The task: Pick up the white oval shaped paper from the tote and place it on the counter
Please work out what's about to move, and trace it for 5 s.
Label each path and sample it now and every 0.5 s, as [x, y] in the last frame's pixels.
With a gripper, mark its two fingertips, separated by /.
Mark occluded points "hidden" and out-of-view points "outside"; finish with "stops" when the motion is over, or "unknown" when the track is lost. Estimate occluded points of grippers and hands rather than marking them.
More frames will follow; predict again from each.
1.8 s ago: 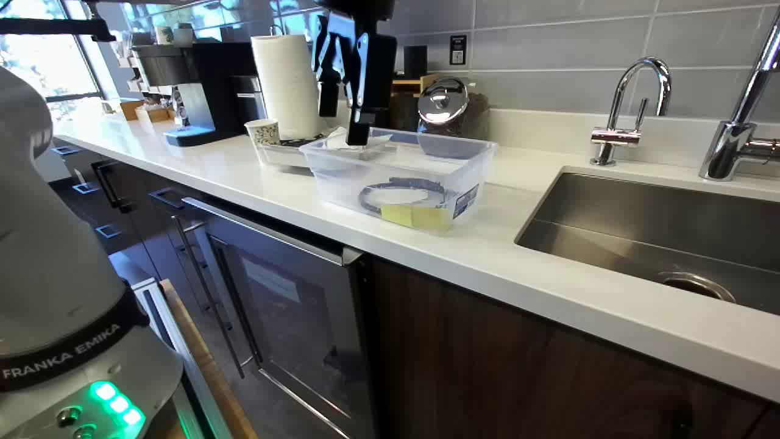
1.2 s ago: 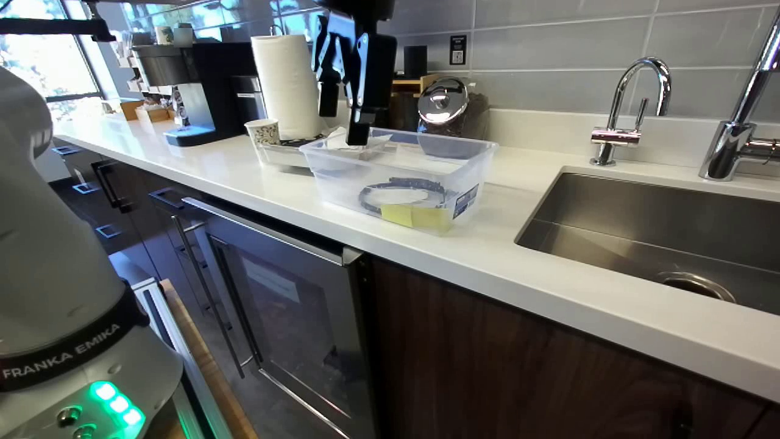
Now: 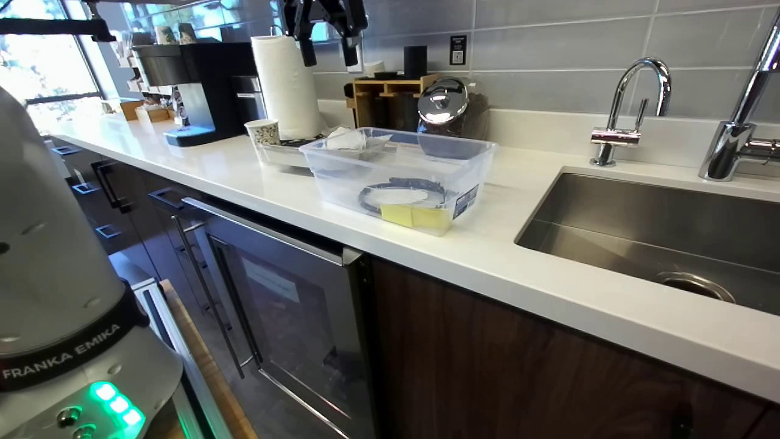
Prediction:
gripper: [352, 66]/[314, 67] [356, 99]/[318, 97] [357, 101]/[320, 98] [383, 123]/[354, 118] [417, 153]/[385, 147] [428, 180]/[393, 172] [426, 186]/[392, 176] [427, 190]/[392, 180] [424, 200]/[392, 187] stops

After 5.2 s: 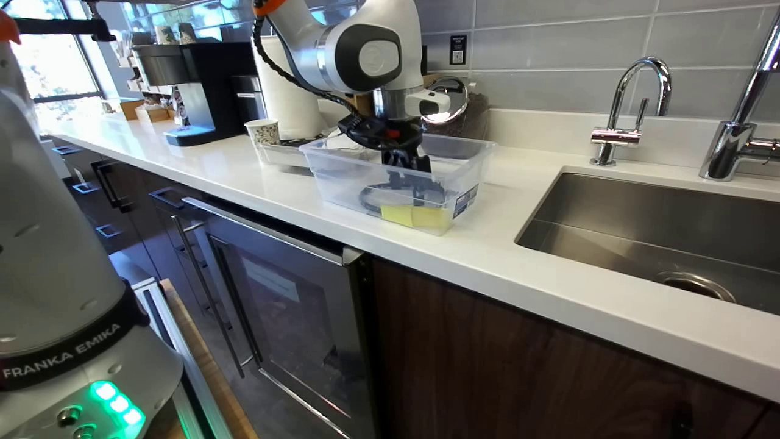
white oval paper: [399, 195] [395, 194] [391, 191] [388, 175] [387, 157] [391, 130] [400, 101] [405, 99] [433, 91] [453, 94] [475, 106]
gripper: [418, 205]/[397, 191] [415, 210]/[395, 195] [409, 212]/[400, 206] [411, 196]/[411, 196] [414, 169]/[414, 169] [423, 138]/[423, 138] [434, 105]/[434, 105] [437, 106]/[437, 106] [467, 99]/[467, 99] [485, 105]/[485, 105] [505, 119]/[505, 119]

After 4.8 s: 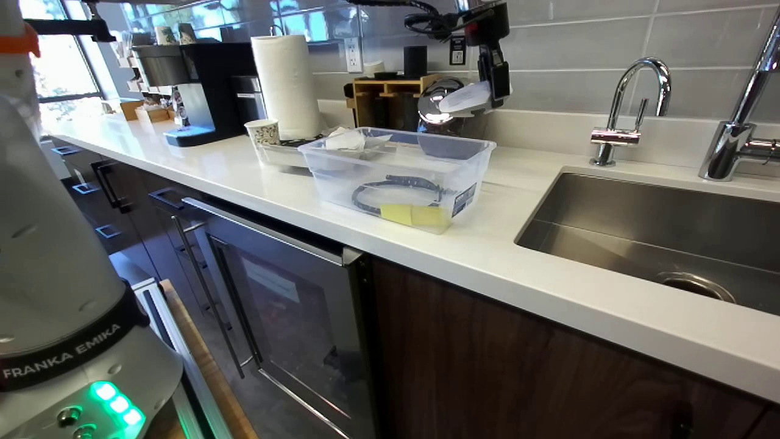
white oval paper: [467, 98] [487, 119] [499, 141] [510, 147] [515, 124] [505, 124] [495, 124] [500, 124] [518, 127] [511, 127] [507, 131]
gripper: [499, 110]/[499, 110] [509, 134]/[509, 134] [515, 156]/[515, 156] [523, 150]/[521, 147] [535, 117]/[524, 115] [543, 110]/[526, 107] [533, 122]/[514, 116] [522, 126]/[500, 119] [553, 123]/[527, 120] [537, 123]/[511, 120] [532, 129]/[507, 127]

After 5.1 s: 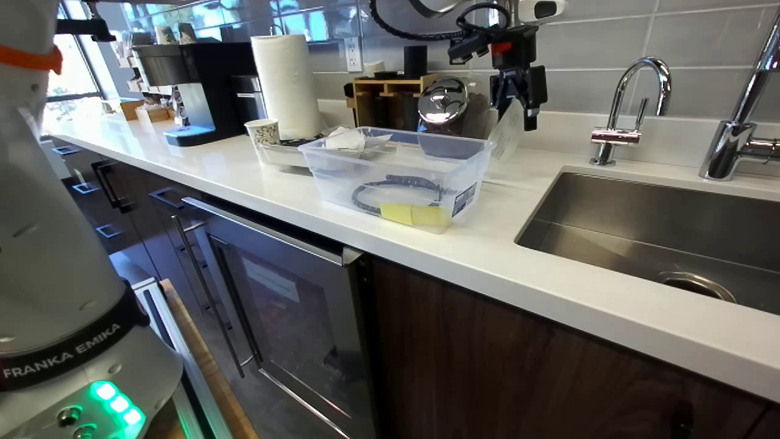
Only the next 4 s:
white oval paper: [507, 132] [502, 133] [501, 133] [496, 133] [484, 139] [501, 166] [505, 173] stops
gripper: [531, 130]/[506, 128] [526, 131]/[502, 130] [525, 132]/[501, 130] [516, 134]/[492, 131] [505, 134]/[483, 127] [502, 135]/[482, 125] [518, 122]/[496, 112] [544, 70]/[506, 64] [546, 43]/[499, 41]

